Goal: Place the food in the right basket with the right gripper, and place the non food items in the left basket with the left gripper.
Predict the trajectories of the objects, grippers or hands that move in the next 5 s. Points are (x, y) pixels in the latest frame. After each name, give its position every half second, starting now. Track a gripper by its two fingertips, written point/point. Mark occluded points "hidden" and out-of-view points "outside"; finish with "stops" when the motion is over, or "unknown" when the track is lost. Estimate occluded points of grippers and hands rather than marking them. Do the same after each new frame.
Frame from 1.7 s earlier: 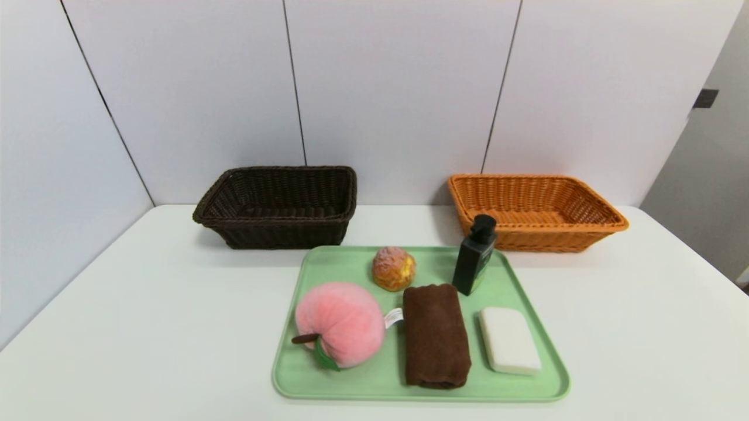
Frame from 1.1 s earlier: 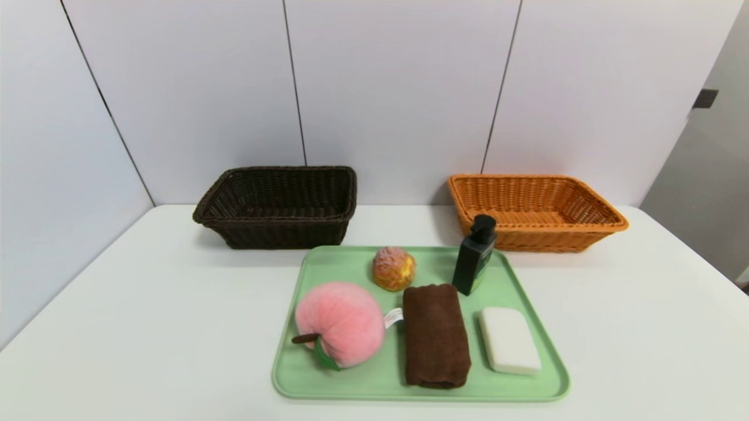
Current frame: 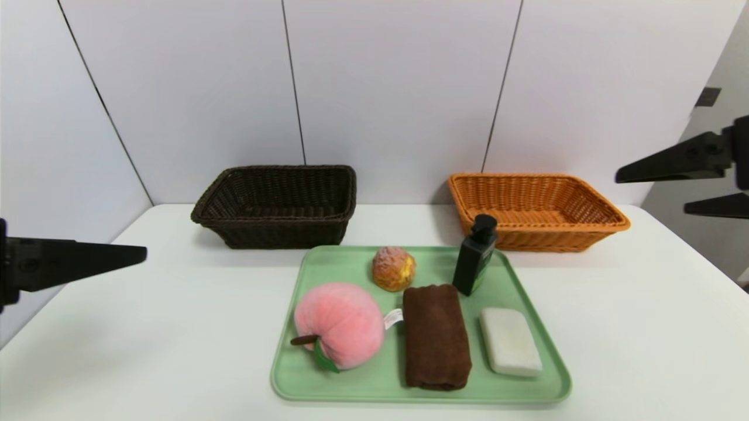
pink plush peach: (339, 325) (339, 325) (339, 325) (339, 325) (339, 325) (344, 326) (349, 326) (347, 323) (346, 320) (355, 294) (404, 173)
robot's left gripper: (73, 255)/(145, 256) (47, 294)/(123, 294) outside/(67, 303) outside/(55, 317) outside/(54, 318) outside/(51, 325) outside/(39, 342) outside/(35, 364) outside/(32, 374) outside/(30, 385) outside/(34, 390)
robot's right gripper: (610, 179)/(680, 209) (460, 191)/(535, 236) (351, 270)/(436, 294) (310, 295)/(391, 305) (306, 306)/(381, 308) (302, 317)/(373, 315) (306, 329)/(374, 326) (309, 331)/(375, 328) (327, 330)/(361, 329) (319, 309)/(352, 310) (341, 151)/(369, 169)

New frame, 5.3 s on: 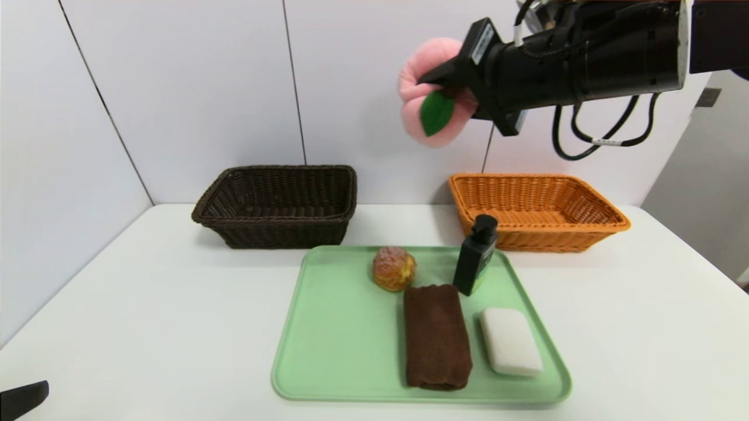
pink plush peach: (437, 92) (520, 134) (520, 177) (519, 179) (528, 175) (521, 202) (516, 204) (511, 204) (507, 205) (507, 205) hidden
robot's left gripper: outside/(34, 386) outside/(44, 378) outside/(48, 376) outside/(50, 379) outside/(49, 382) outside/(49, 386) outside/(48, 388) outside/(52, 390) (4, 366)/(69, 384) outside/(56, 387) outside/(49, 392)
robot's right gripper: (437, 82)/(456, 104) (516, 136)/(532, 151) (512, 174)/(533, 190) (508, 165)/(539, 188) (512, 160)/(550, 185) (513, 175)/(560, 189) (514, 169)/(563, 182) (524, 137)/(585, 157) (510, 238)/(594, 267) (440, 309)/(530, 320) (423, 316)/(506, 320)

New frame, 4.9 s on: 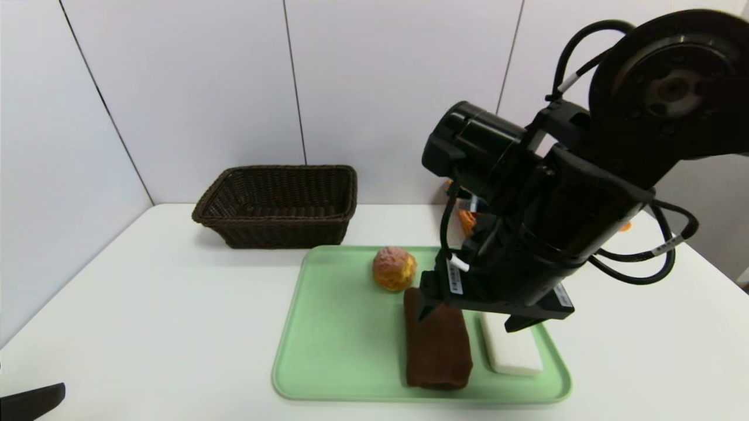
rolled brown towel: (437, 336) (437, 336) (437, 336) (437, 336) (414, 300) (389, 261) (365, 222) (336, 163) (323, 147) (324, 161) (321, 177)
robot's left gripper: outside/(50, 390) outside/(53, 394) outside/(50, 394) outside/(41, 398) outside/(32, 405) outside/(29, 418) outside outside outside stops
robot's right gripper: (423, 320)/(507, 326) (432, 301)/(513, 302) (405, 312)/(481, 316) (400, 334)/(471, 335) (413, 343)/(455, 344) (424, 335)/(436, 335) (349, 220)/(361, 222) (320, 145)/(329, 144) (318, 155)/(326, 154) (317, 167)/(341, 162) (311, 169)/(349, 161)

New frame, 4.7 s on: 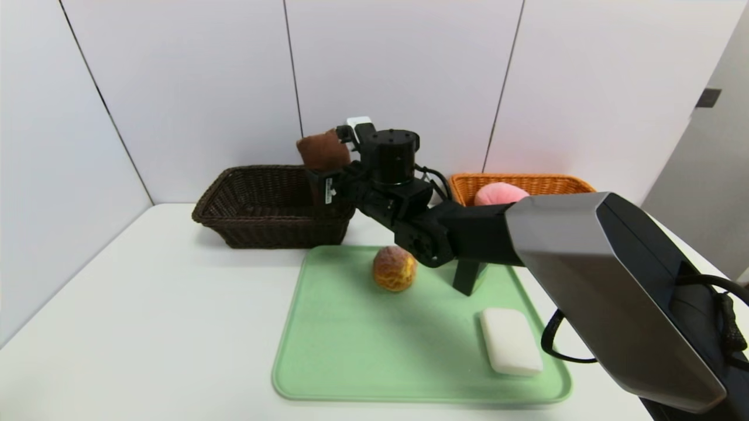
rolled brown towel: (324, 167) (318, 186) (312, 205) stops
robot's left gripper: outside outside (6, 286)/(65, 316) (80, 242)/(123, 259) (247, 221)/(309, 218) (354, 244)/(417, 260) (403, 250)/(465, 274) (431, 247)/(492, 271) (444, 252)/(505, 278) (452, 247)/(513, 272) (457, 244)/(515, 267)
robot's right gripper: (314, 169)/(346, 162) (308, 164)/(350, 156) (321, 74)/(376, 76) (502, 58)/(566, 61) (626, 166)/(699, 169) (683, 159)/outside (703, 164)/outside (635, 182)/(697, 187) (595, 182)/(654, 182) (586, 200)/(644, 200) (585, 204)/(642, 204)

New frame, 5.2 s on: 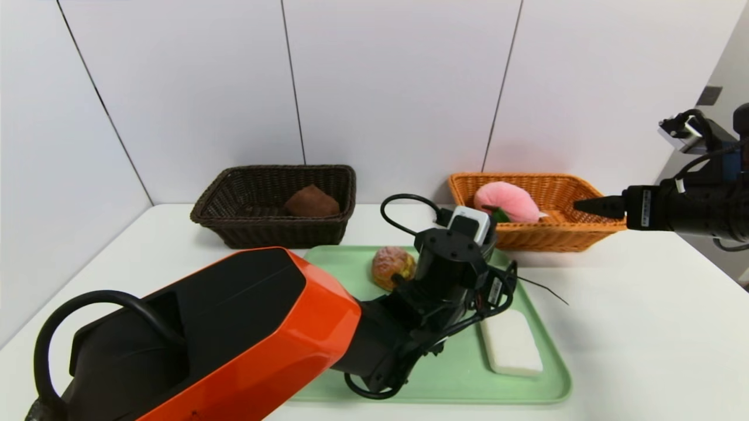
dark pump bottle: (474, 256) (474, 256) (474, 256) (473, 226) (473, 195) (321, 102) (259, 135) (256, 171) (263, 194) (266, 198) (267, 199)
robot's left gripper: (457, 240)/(514, 262) (456, 239)/(512, 259) (467, 246)/(495, 256) (469, 240)/(488, 247) (464, 187)/(489, 190) (315, 106)/(335, 103) (254, 141)/(271, 140) (258, 175)/(273, 174) (257, 188)/(283, 186) (245, 140)/(285, 137) (273, 103)/(336, 99)
robot's right gripper: (582, 208)/(639, 207) (576, 210)/(633, 209) (576, 215)/(632, 213) (577, 215)/(633, 213) (577, 214)/(634, 212) (576, 214)/(632, 213) (574, 217)/(629, 216) (572, 219)/(627, 218) (572, 219)/(627, 218) (572, 224)/(627, 222) (573, 227)/(628, 226)

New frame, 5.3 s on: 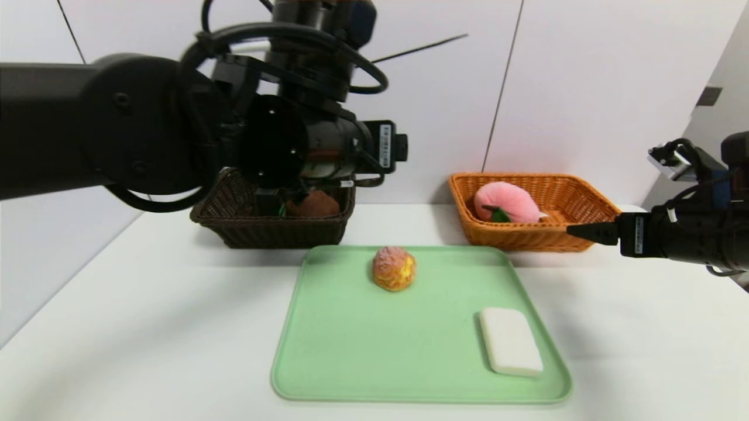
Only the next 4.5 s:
robot's left gripper: (338, 150)/(405, 149) (414, 202)/(485, 205) (453, 250)/(528, 262) (472, 296)/(552, 315) (476, 306)/(554, 325) (471, 316)/(545, 336) (463, 313)/(532, 336) (461, 310)/(529, 336) (460, 317)/(533, 338) (461, 320)/(533, 341)
robot's right gripper: (577, 232)/(634, 231) (583, 231)/(640, 231) (583, 236)/(640, 236) (583, 242)/(640, 242) (582, 244)/(639, 244) (580, 245)/(637, 245) (580, 245)/(637, 245) (580, 246)/(637, 246) (580, 250)/(637, 250) (581, 253)/(637, 252)

